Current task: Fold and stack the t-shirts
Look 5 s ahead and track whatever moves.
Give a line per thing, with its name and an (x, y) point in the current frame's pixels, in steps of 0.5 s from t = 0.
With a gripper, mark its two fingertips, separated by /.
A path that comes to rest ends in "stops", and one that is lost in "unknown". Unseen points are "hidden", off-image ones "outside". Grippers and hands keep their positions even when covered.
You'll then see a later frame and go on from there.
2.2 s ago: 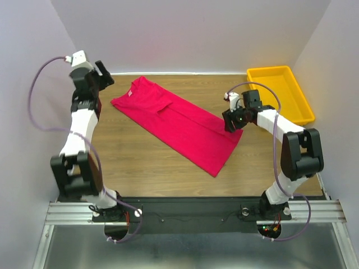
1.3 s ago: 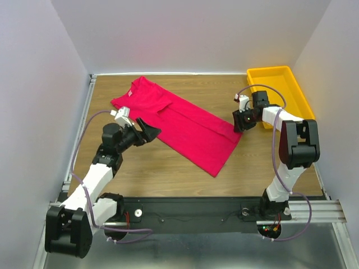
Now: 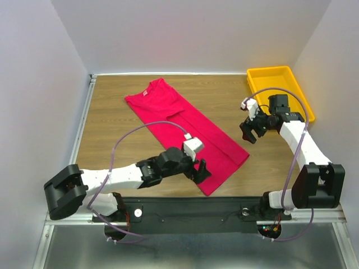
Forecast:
red t-shirt: (187, 135) (187, 135) (187, 135) (187, 135) (187, 136) (187, 136) (187, 138) (188, 139) (192, 143) (190, 143) (188, 137)
left gripper: (210, 175)/(203, 160) (209, 194)/(216, 175) (216, 192)/(215, 169) (214, 192)/(214, 170) (209, 194)/(211, 175) (208, 193)/(210, 185) (206, 194)/(208, 191) (202, 196)/(206, 194) (198, 199)/(203, 197) (193, 201)/(199, 200) (183, 180)/(189, 178)
right gripper: (254, 142)/(242, 127) (255, 148)/(244, 142) (259, 143)/(247, 138) (264, 154)/(251, 150) (266, 167)/(251, 168) (261, 170)/(247, 171) (255, 167)/(245, 167) (251, 170)/(245, 169) (251, 173)/(246, 171) (244, 164)/(240, 163) (233, 145)/(229, 143)

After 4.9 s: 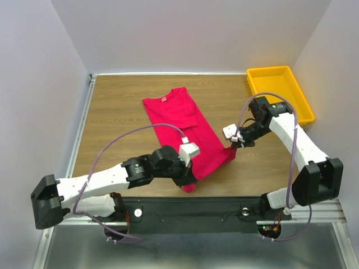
red t-shirt: (188, 138) (187, 134) (186, 132) (185, 131) stops
left gripper: (187, 186)/(193, 183) (176, 164)/(181, 162) (171, 149)/(175, 146) (165, 145)/(169, 143) (163, 142)/(166, 140) (163, 141)/(166, 139) (163, 140)/(166, 139) (163, 139)/(166, 137) (163, 137)/(166, 136) (162, 136)/(166, 134) (162, 131)/(170, 123)
right gripper: (236, 148)/(232, 146) (224, 135)/(221, 133) (214, 125)/(211, 124) (210, 123)/(207, 122) (208, 124)/(205, 122) (207, 123)/(203, 122) (206, 122)/(203, 121) (205, 121)/(202, 120) (205, 120)/(202, 118) (205, 119)/(201, 118) (208, 115)/(201, 115)

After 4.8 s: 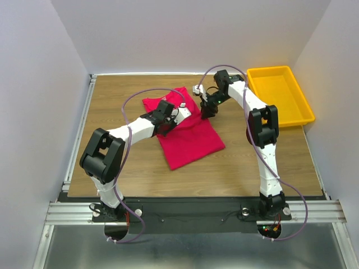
left gripper: (162, 136)/(167, 134) (163, 123)/(174, 107) (168, 148)/(166, 127) (180, 171)/(184, 150) (179, 175)/(195, 165) (178, 183)/(197, 176) (177, 179)/(196, 171) (175, 178)/(191, 171) (173, 177)/(186, 171) (171, 175)/(181, 171) (169, 176)/(175, 173)
right gripper: (206, 118)/(201, 118) (211, 112)/(202, 112) (227, 143)/(214, 143) (239, 152)/(224, 151) (244, 141)/(228, 141) (241, 147)/(227, 148) (241, 147)/(227, 149) (237, 146)/(224, 149) (233, 147)/(222, 149) (228, 147)/(220, 148) (225, 149)/(219, 149)

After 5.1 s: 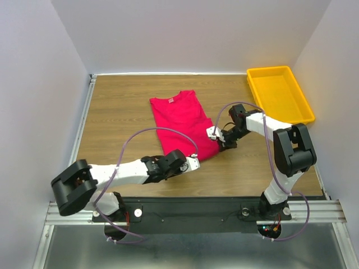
red t-shirt: (185, 128) (187, 128) (187, 125) (188, 126) (188, 125) (188, 123) (187, 119) (187, 116) stops
left gripper: (169, 177)/(174, 174) (166, 169)/(171, 167) (162, 152)/(166, 150) (160, 139)/(164, 137) (159, 128)/(163, 126) (158, 120)/(162, 119) (158, 117)/(162, 115) (159, 114)/(163, 113) (159, 114)/(163, 112) (160, 114)/(164, 112) (160, 112)/(166, 107)
right gripper: (224, 150)/(219, 150) (224, 146)/(219, 146) (220, 137)/(217, 137) (214, 122)/(211, 122) (212, 114)/(209, 114) (211, 108)/(208, 107) (210, 102)/(206, 101) (209, 98)/(206, 97) (208, 96)/(204, 95) (208, 99)/(204, 98) (211, 98)/(205, 97)

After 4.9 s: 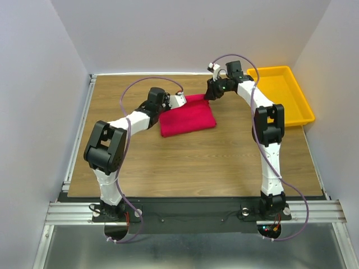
left gripper: (159, 114)/(165, 111) (160, 104)/(172, 91) (171, 105)/(173, 85) (180, 123)/(170, 105) (180, 128)/(169, 110) (179, 118)/(166, 101) (177, 105)/(163, 89) (172, 95)/(158, 79) (163, 91)/(149, 76) (166, 113)/(155, 96) (169, 130)/(161, 114)
right gripper: (210, 100)/(204, 99) (214, 92)/(206, 90) (195, 103)/(205, 83) (197, 121)/(207, 100) (198, 123)/(207, 102) (198, 115)/(207, 94) (198, 105)/(207, 85) (201, 98)/(210, 78) (213, 96)/(223, 92) (225, 115)/(234, 118) (231, 128)/(240, 131)

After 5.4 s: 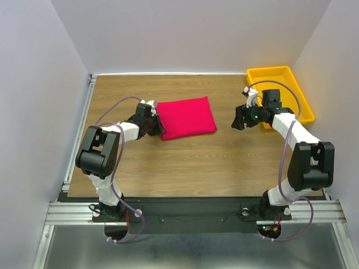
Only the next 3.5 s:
red t-shirt: (186, 118) (153, 112) (139, 109) (131, 107) (124, 105) stops
left gripper: (165, 132)/(159, 122) (130, 120)/(126, 111) (114, 110)/(110, 101) (106, 102)/(101, 90) (103, 99)/(95, 84) (119, 117)/(105, 98) (123, 127)/(108, 109) (121, 131)/(106, 112)
right gripper: (232, 127)/(242, 129) (233, 128)/(243, 130) (234, 128)/(243, 130) (234, 127)/(243, 130) (234, 127)/(244, 130) (243, 124)/(250, 121) (257, 123)/(260, 100) (260, 120)/(268, 98)

